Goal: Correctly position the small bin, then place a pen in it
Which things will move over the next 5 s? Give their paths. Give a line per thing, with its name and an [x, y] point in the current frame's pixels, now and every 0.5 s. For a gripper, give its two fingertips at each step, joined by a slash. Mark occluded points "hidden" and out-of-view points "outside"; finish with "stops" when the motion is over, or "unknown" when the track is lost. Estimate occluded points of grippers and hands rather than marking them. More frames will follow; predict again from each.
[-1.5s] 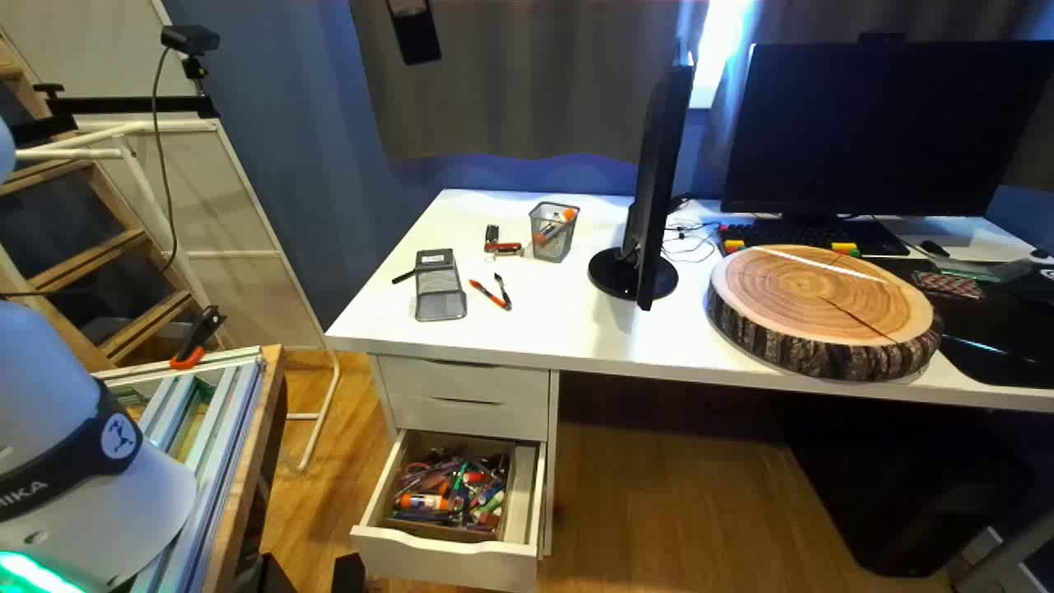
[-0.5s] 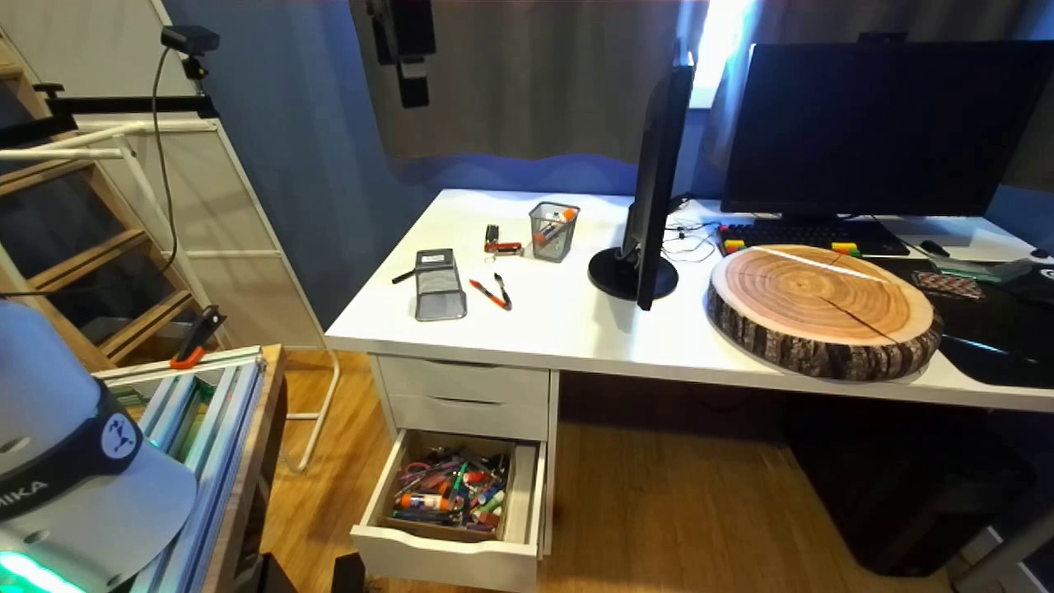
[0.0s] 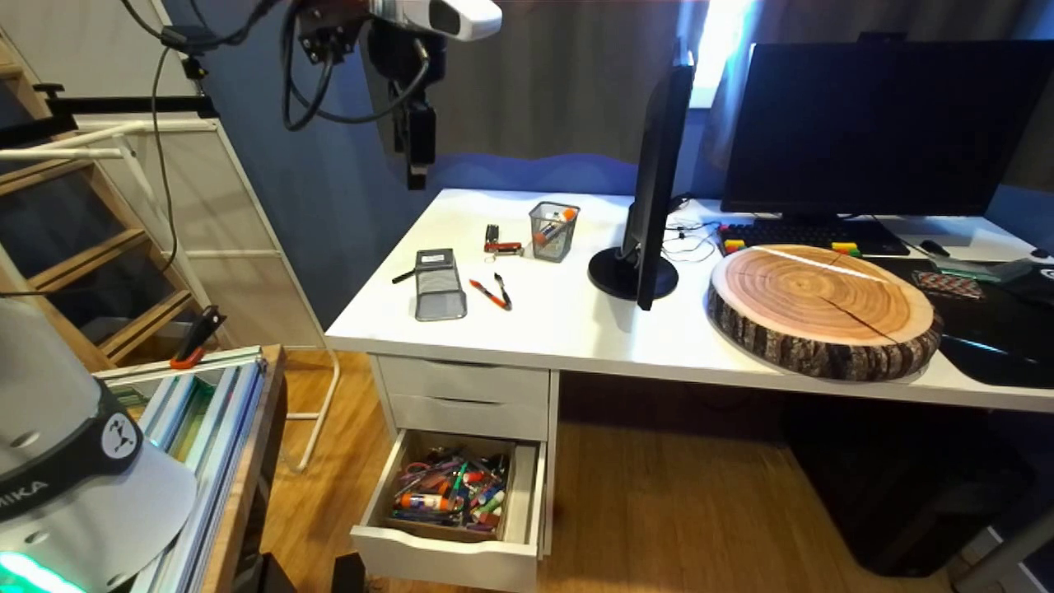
small empty gray mesh bin: [438, 285] [438, 285] [438, 285] [438, 285] [438, 285] [438, 285] [438, 285] [438, 286] [438, 286] [443, 274] [447, 256]
gripper: [414, 186]/[403, 151] [419, 218]/[417, 184] [406, 239]/[414, 207] [420, 240]/[428, 213] [441, 244]/[442, 219] [450, 259]/[447, 235] [451, 268]/[445, 243] [445, 272]/[438, 248] [445, 275]/[440, 254] [445, 262]/[447, 245] [442, 236]/[453, 223]

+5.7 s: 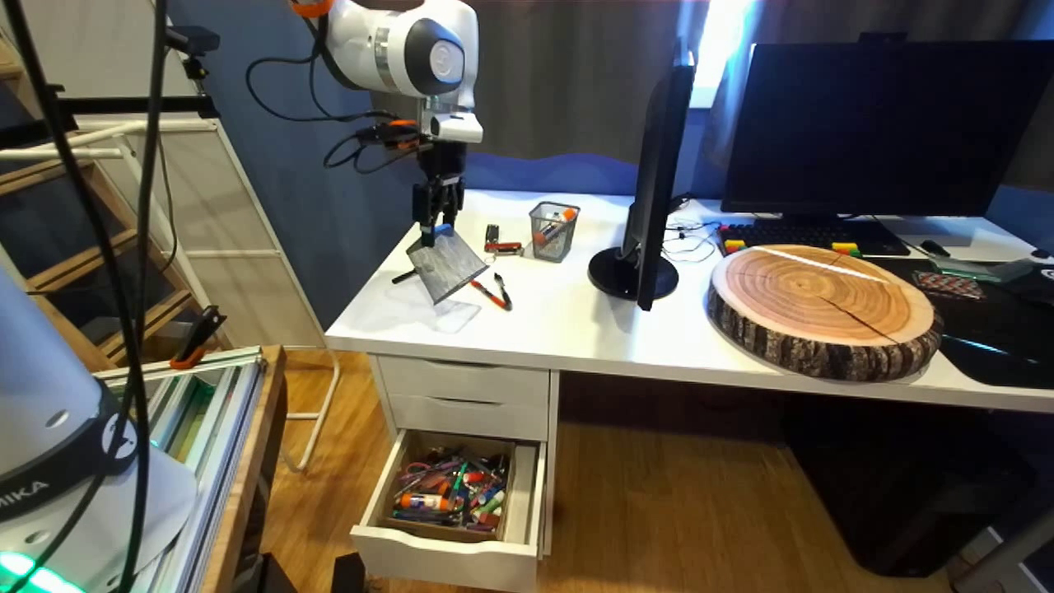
small empty gray mesh bin: [446, 264] [451, 271] [445, 284] [441, 292] [441, 292] [441, 292] [441, 292] [439, 292] [438, 293] [437, 290] [437, 281]
gripper: [427, 244]/[446, 235] [428, 253]/[453, 243] [427, 265]/[455, 254] [431, 264]/[463, 251] [443, 261]/[473, 245] [441, 276]/[471, 256] [425, 290]/[457, 270] [416, 299]/[450, 281] [405, 304]/[430, 294] [416, 289]/[421, 287] [421, 265]/[423, 263]

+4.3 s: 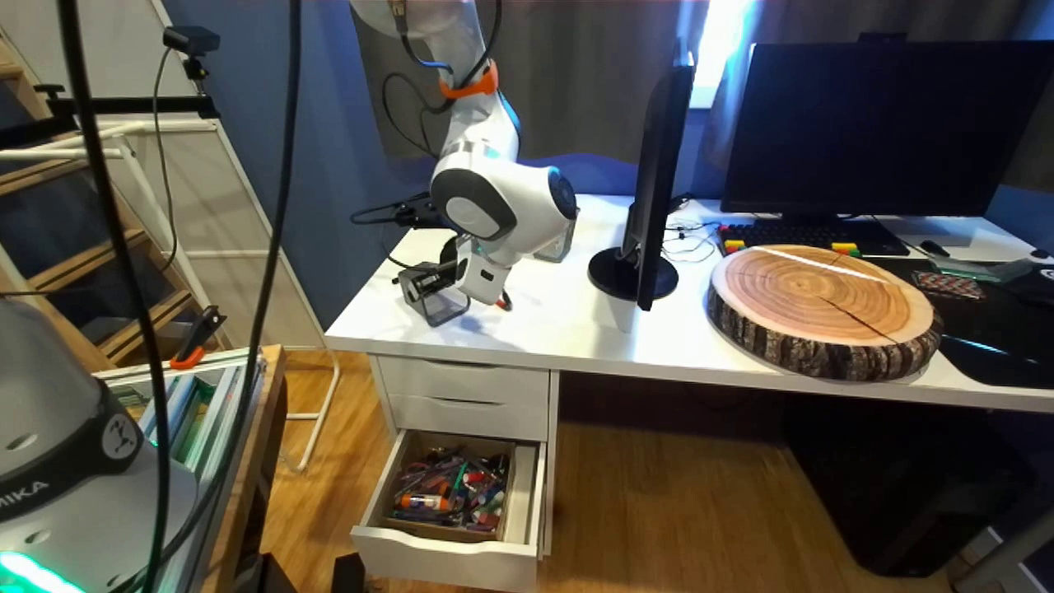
small empty gray mesh bin: [436, 293] [437, 284] [438, 274] [441, 269] [453, 278] [437, 269] [420, 263] [409, 266] stops
gripper: [412, 296]/[424, 292] [420, 270]/[423, 269] [420, 260]/[422, 258] [437, 258]/[439, 256] [443, 271]/[445, 268] [432, 262]/[433, 259] [414, 258]/[415, 255] [417, 265]/[418, 249] [422, 242]/[428, 210] [457, 247]/[473, 221] [450, 277]/[468, 253]

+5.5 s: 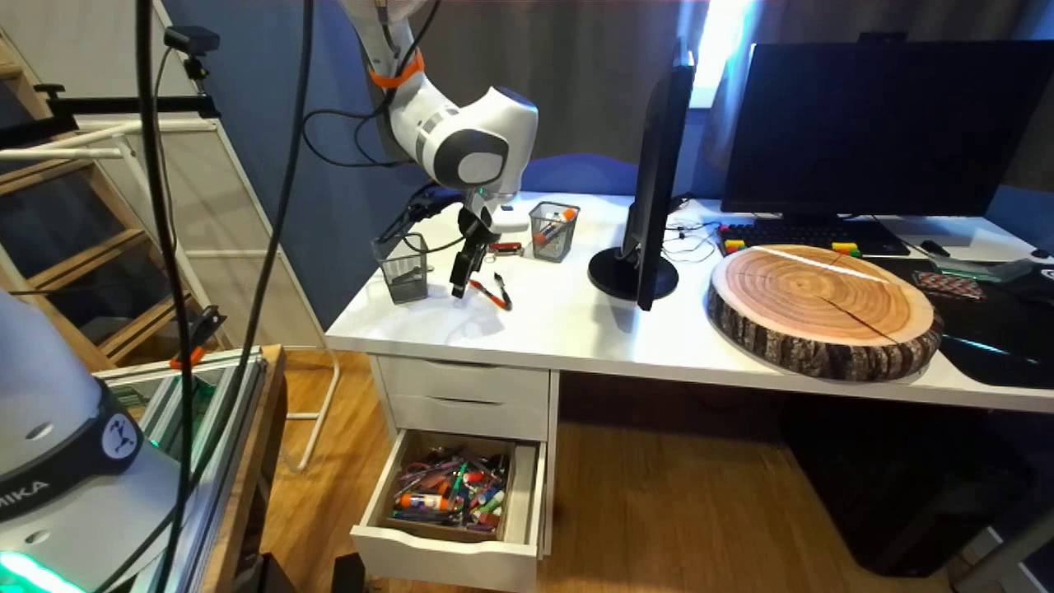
red pen: [489, 295] [489, 295] [489, 295] [489, 295] [479, 302] [476, 302] [479, 290] [466, 241] [438, 203] [420, 212] [413, 228]
gripper: [457, 294]/[474, 270] [471, 302]/[489, 278] [478, 309]/[492, 290] [479, 308]/[493, 291] [480, 313]/[494, 296] [487, 308]/[492, 303] [492, 294]/[495, 290] [484, 239]/[486, 236] [455, 199]/[455, 195] [434, 203]/[435, 200] [429, 226]/[430, 223]

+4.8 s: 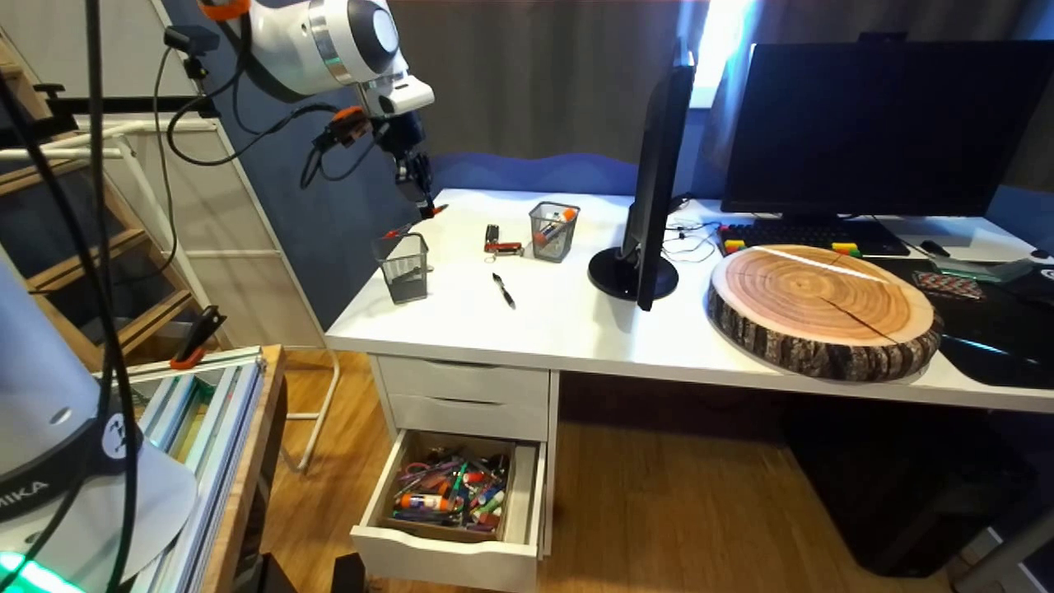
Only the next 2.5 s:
red pen: [415, 222] [411, 237] [406, 243] [406, 264] stops
gripper: [429, 216]/[431, 213] [425, 233]/[427, 230] [417, 237]/[420, 234] [416, 242]/[421, 236] [412, 237]/[427, 222] [410, 203]/[426, 185]

